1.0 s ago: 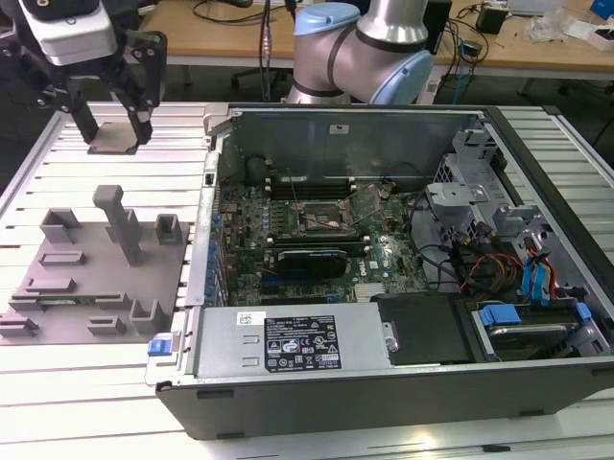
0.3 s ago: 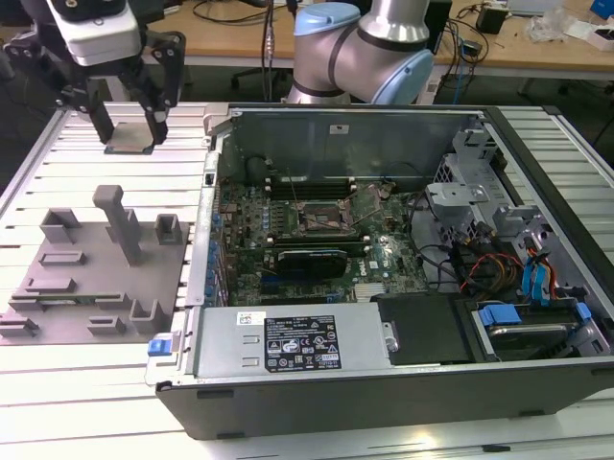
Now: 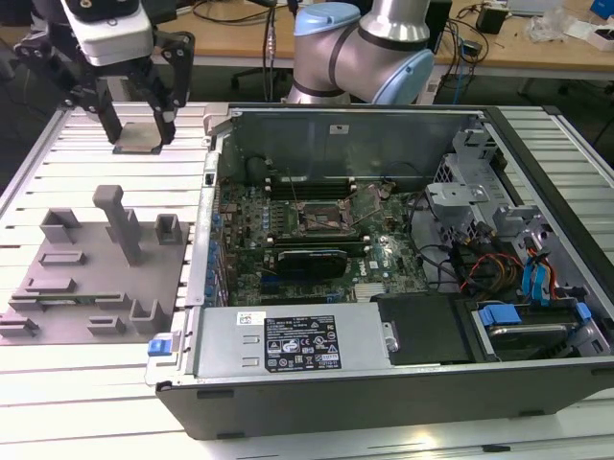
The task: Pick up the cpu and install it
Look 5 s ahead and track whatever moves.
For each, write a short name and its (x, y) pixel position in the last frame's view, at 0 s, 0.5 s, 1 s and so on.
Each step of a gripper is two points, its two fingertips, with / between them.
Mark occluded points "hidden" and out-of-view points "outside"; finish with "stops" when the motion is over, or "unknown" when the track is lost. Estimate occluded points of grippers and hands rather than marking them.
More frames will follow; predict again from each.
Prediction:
silver CPU: (138, 138) (153, 137) (169, 137) (184, 137) (198, 137) (211, 137) (225, 137) (239, 137) (252, 137) (266, 137) (274, 137)
gripper: (172, 146)/(128, 147) (186, 146)/(142, 146) (199, 146)/(156, 146) (213, 146)/(170, 146) (226, 146)/(183, 146) (239, 145)/(196, 146) (250, 145)/(207, 146) (264, 145)/(222, 145) (275, 145)/(233, 145) (290, 145)/(248, 145) (298, 145)/(256, 145)

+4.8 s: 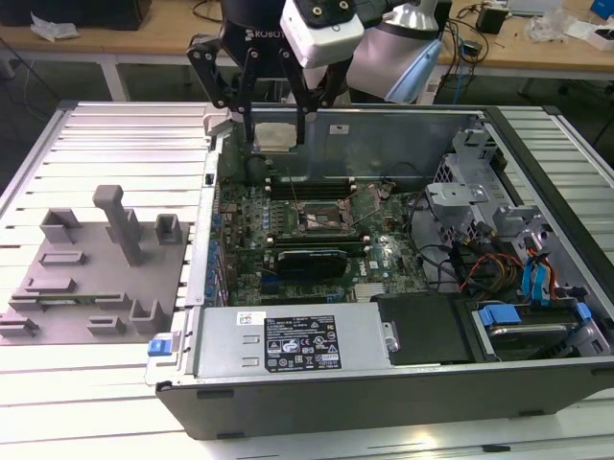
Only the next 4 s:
silver CPU: (274, 137) (274, 137) (280, 145) (290, 152) (300, 157) (307, 161) (314, 165) (319, 169) (322, 173)
gripper: (298, 145)/(256, 145) (298, 145)/(256, 145) (302, 151)/(261, 151) (310, 157)/(270, 157) (323, 163)/(284, 163) (330, 166)/(291, 166) (336, 170)/(299, 170) (338, 173)/(302, 173) (340, 177)/(304, 177)

